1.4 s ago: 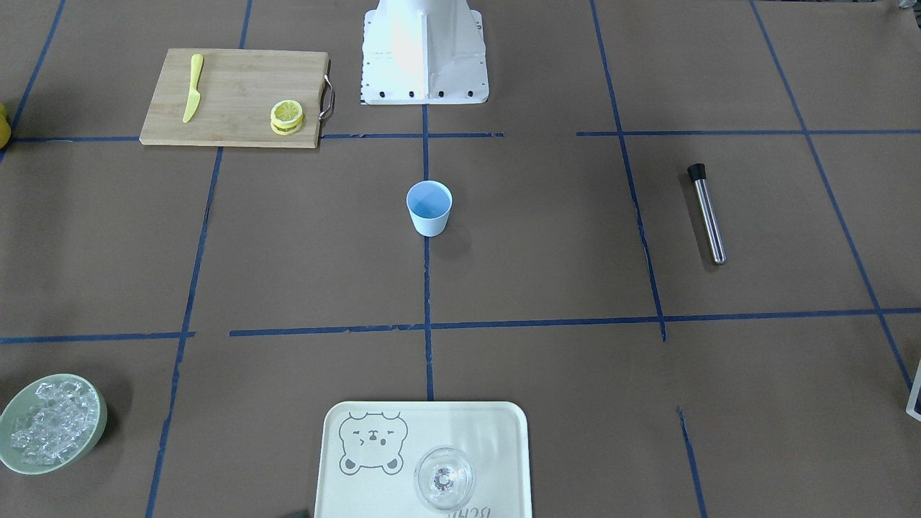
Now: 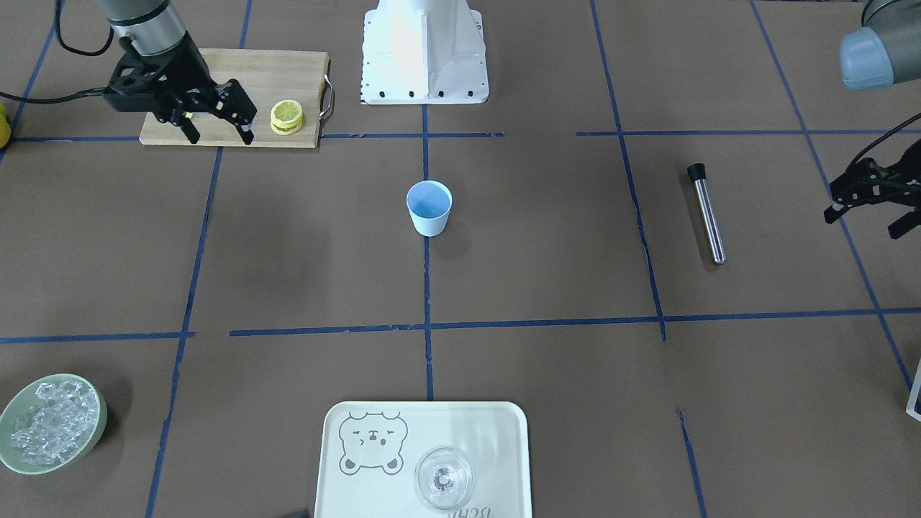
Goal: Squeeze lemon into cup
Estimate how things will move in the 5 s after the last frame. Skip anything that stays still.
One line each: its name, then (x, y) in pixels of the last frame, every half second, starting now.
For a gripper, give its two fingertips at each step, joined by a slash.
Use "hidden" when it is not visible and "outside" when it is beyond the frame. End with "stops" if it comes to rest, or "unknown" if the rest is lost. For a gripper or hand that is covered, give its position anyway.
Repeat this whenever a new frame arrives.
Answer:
robot's right gripper: (244, 144)/(194, 143) (289, 117)/(242, 118) (301, 108)/(257, 109) (307, 114)/(263, 115) (306, 116)/(263, 116) (310, 115)/(266, 115) (308, 116)/(265, 116) (306, 118)/(269, 118) stops

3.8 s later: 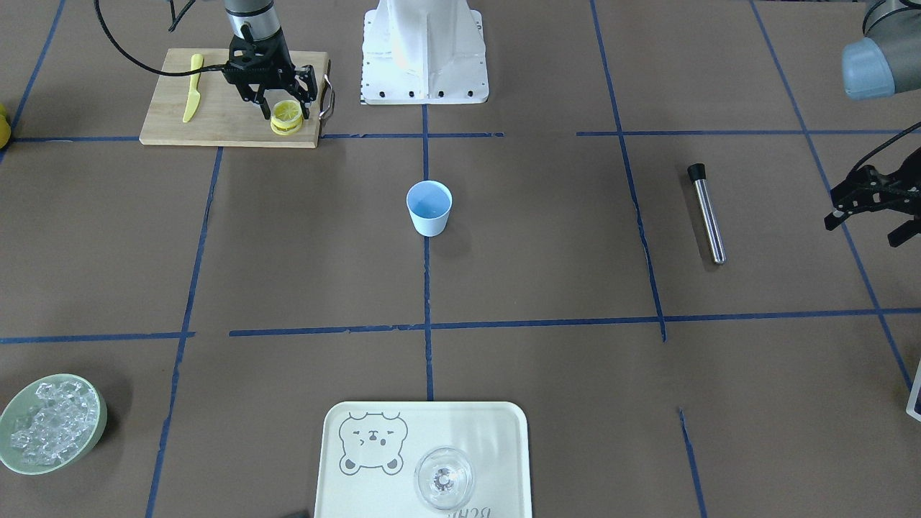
lemon slice: (288, 111) (286, 110) (285, 109) (284, 108) (309, 110) (337, 113) (367, 120) (413, 154) (436, 179) (432, 189) (430, 191)
lemon slice: (286, 118) (286, 118) (286, 118) (286, 118) (307, 132) (328, 147) (347, 160) stops
robot's right gripper: (305, 118)/(270, 118) (304, 119)/(273, 119) (302, 119)/(274, 119) (300, 118)/(271, 119) (299, 116)/(270, 117) (320, 116)/(290, 114) (387, 130)/(355, 128) (439, 165)/(406, 162) (453, 193)/(422, 189) (447, 203)/(416, 199) (446, 205)/(412, 200)

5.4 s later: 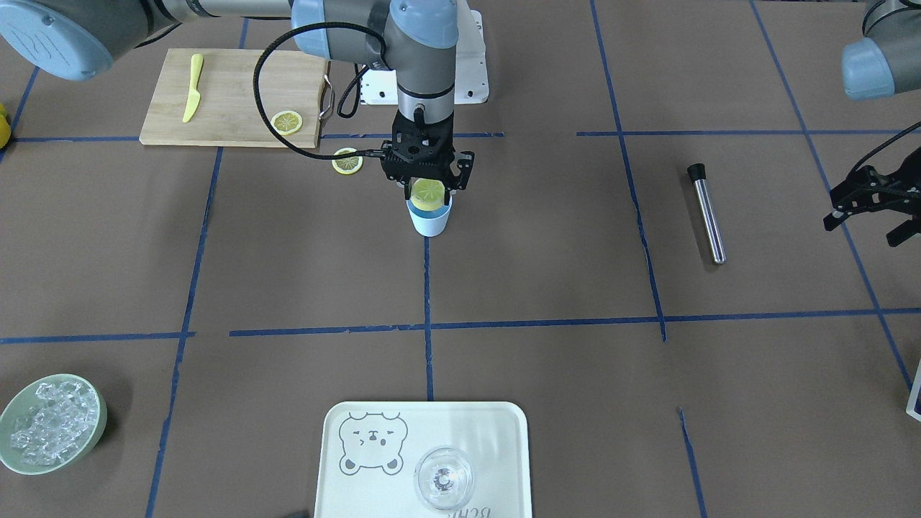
lemon slice: (427, 193) (427, 207) stops
steel muddler with black tip: (707, 213) (707, 213) (707, 213) (707, 213) (707, 213) (707, 213) (707, 213) (707, 213) (708, 213) (710, 214) (722, 225)
robot's left gripper: (888, 241)/(829, 226) (888, 241)/(829, 226) (867, 244)/(810, 232) (800, 239)/(749, 232) (760, 226)/(713, 225) (740, 219)/(694, 218) (739, 221)/(694, 221) (740, 224)/(695, 225) (737, 225)/(695, 225) (720, 227)/(705, 227) (720, 225)/(707, 225)
robot's right gripper: (445, 203)/(410, 198) (447, 199)/(408, 193) (443, 199)/(392, 192) (351, 221)/(292, 218) (225, 251)/(157, 255) (105, 254)/(29, 264) (30, 245)/outside (17, 242)/outside (14, 241)/outside stops

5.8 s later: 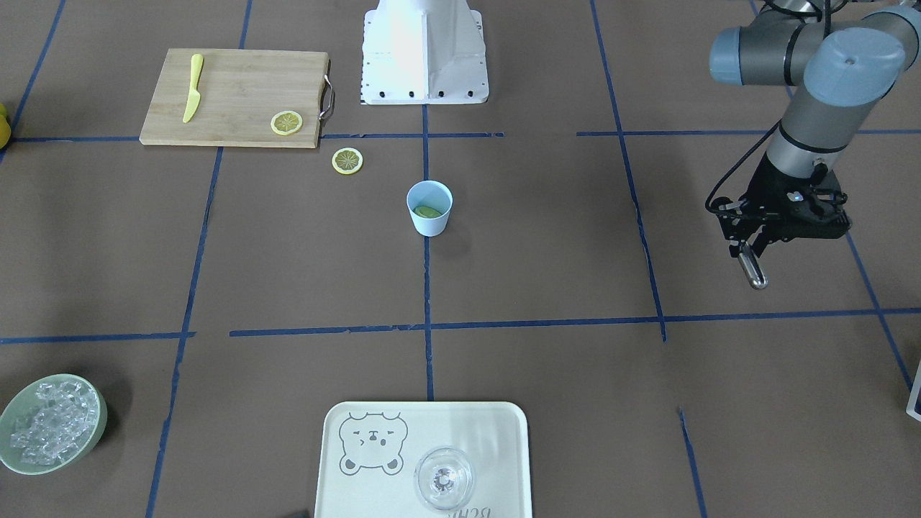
steel muddler with black tip: (741, 245) (732, 261) (720, 275) (664, 249) (593, 217) (520, 184) (476, 167) (444, 159) (439, 164) stops
robot's left gripper: (752, 254)/(735, 253) (759, 279)/(738, 278) (734, 283)/(711, 280) (685, 261)/(661, 255) (599, 229)/(577, 222) (528, 188)/(507, 180) (480, 155)/(460, 149) (455, 160)/(436, 156) (442, 174)/(424, 170) (444, 167)/(426, 163) (446, 162)/(428, 159)

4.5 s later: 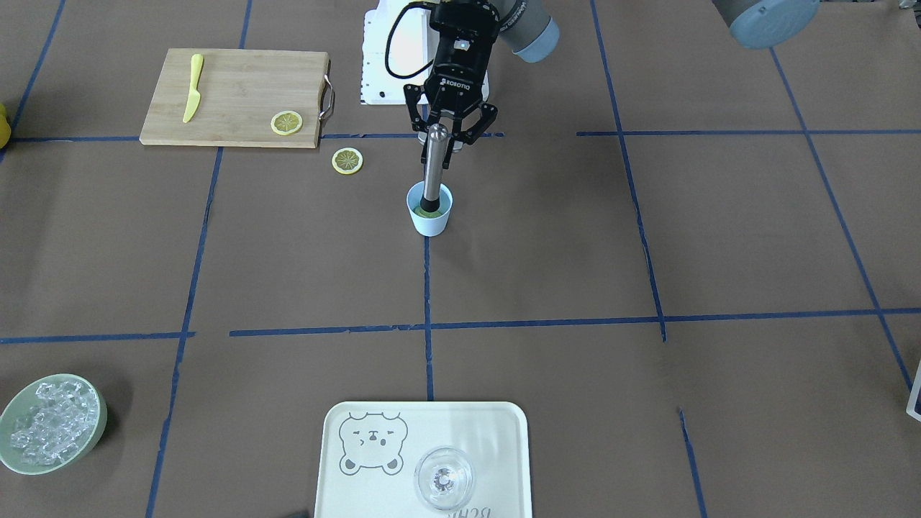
steel muddler with black tip: (433, 168) (433, 166) (433, 164) (431, 166) (430, 171) (430, 171) (425, 151) (420, 130) (420, 113) (471, 117) (538, 125)
robot's left gripper: (444, 169)/(426, 164) (445, 162)/(428, 158) (444, 164)/(426, 160) (439, 162)/(422, 159) (438, 170)/(422, 167) (439, 176)/(423, 172) (435, 168)/(418, 164) (424, 139)/(407, 133) (429, 106)/(410, 100) (475, 125)/(456, 119) (545, 130)/(527, 122)

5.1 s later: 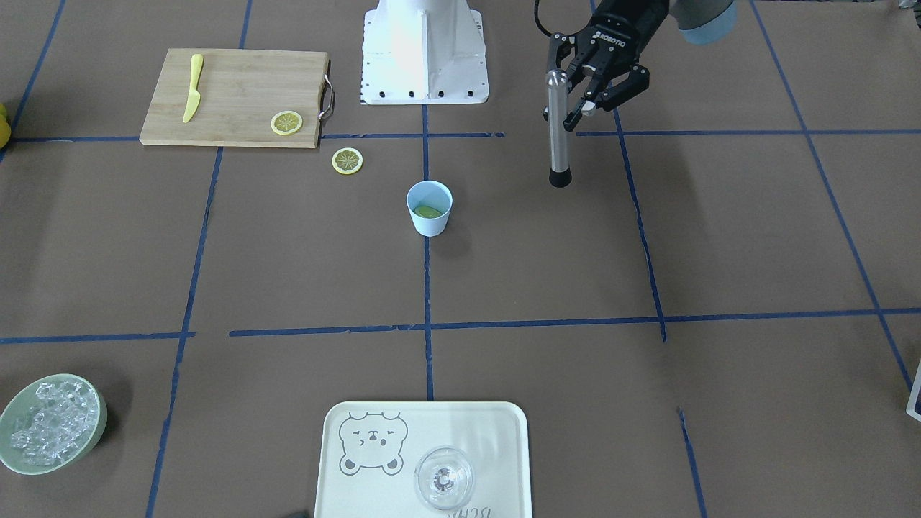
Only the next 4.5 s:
steel muddler with black tip: (558, 128) (653, 133) (743, 139) (755, 153) (766, 168) (767, 182) (741, 193) (716, 204) (694, 210) (691, 216)
robot's left gripper: (564, 129)/(547, 121) (667, 139)/(651, 129) (751, 146)/(734, 135) (772, 165)/(754, 156) (782, 176)/(764, 169) (782, 192)/(765, 188) (758, 209)/(742, 208) (726, 217)/(711, 217) (702, 223)/(689, 223) (700, 230)/(686, 230)

